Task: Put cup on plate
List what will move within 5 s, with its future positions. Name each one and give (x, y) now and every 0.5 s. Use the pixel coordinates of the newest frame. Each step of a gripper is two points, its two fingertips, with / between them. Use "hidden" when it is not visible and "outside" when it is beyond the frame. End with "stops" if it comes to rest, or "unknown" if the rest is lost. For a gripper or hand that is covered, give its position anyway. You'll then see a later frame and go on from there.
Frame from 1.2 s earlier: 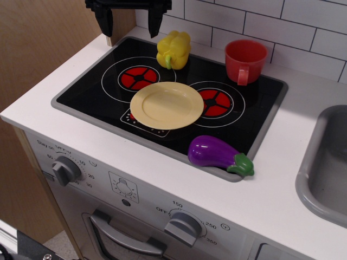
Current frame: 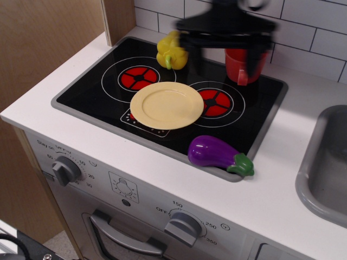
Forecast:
red cup: (246, 61) (246, 61) (246, 61) (246, 61) (247, 61) (247, 61) (233, 58) (195, 70) (167, 83) (157, 94) (158, 94)
black robot gripper: (197, 73)/(250, 77) (221, 83)/(270, 87) (227, 88)/(274, 92) (229, 89)/(274, 93) (238, 89)/(265, 91) (240, 90)/(258, 91) (222, 87)/(240, 88) (177, 96)/(193, 99) (145, 106)/(161, 109) (133, 113)/(157, 118) (131, 112)/(172, 120)

